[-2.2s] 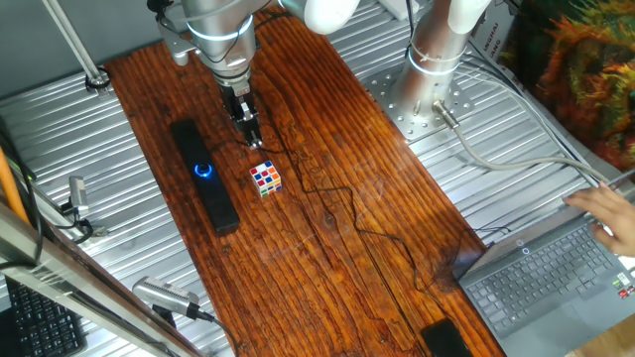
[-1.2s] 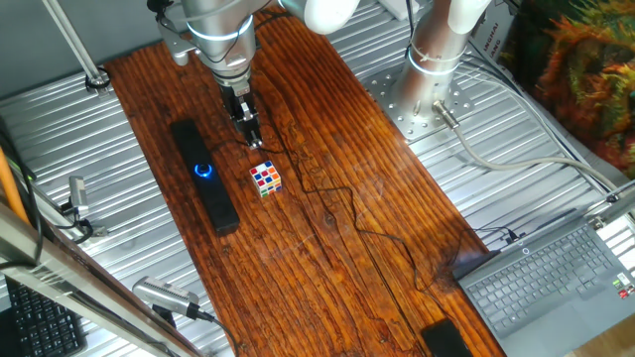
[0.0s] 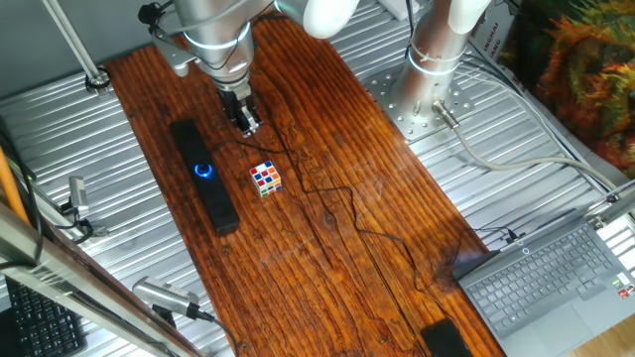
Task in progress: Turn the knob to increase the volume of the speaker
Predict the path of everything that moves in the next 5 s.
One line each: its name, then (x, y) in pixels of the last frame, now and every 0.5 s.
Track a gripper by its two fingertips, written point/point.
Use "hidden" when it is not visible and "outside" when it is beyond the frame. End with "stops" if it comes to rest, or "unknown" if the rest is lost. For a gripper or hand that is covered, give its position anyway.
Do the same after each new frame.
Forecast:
gripper: (249, 136)/(243, 128) (245, 132)/(245, 132) (246, 132)/(246, 132) (245, 132)/(245, 132) (238, 130)/(238, 130) (231, 134)/(231, 134) (223, 140)/(223, 140) (219, 143)/(219, 143) (213, 147)/(213, 147) (211, 150)/(211, 150) (208, 154)/(208, 154)

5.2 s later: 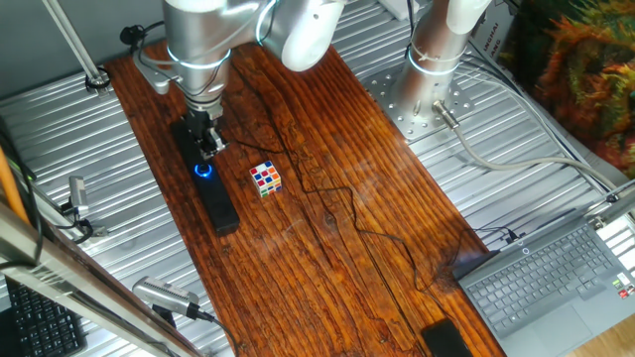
gripper: (207, 156)/(207, 156) (206, 158)/(206, 158) (205, 161)/(205, 161) (205, 161)/(205, 161) (206, 164)/(203, 160) (209, 167)/(200, 156) (207, 167)/(199, 155) (207, 166)/(198, 154) (207, 167)/(198, 155) stops

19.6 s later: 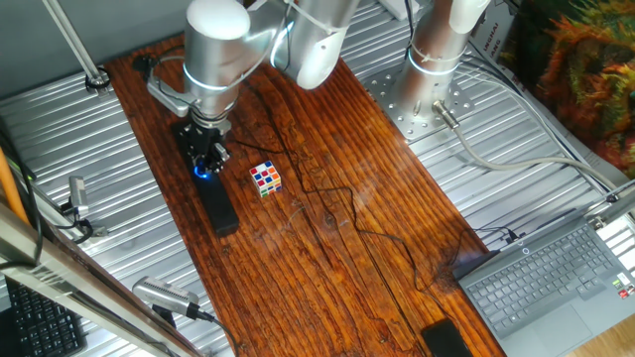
gripper: (208, 172)/(200, 166) (208, 171)/(201, 165) (207, 171)/(200, 165) (207, 173)/(201, 166) (206, 171)/(200, 164) (206, 173)/(201, 166) (206, 173)/(200, 165) (200, 166)/(195, 159) (210, 178)/(198, 165) (215, 177)/(193, 152) (211, 179)/(192, 156)

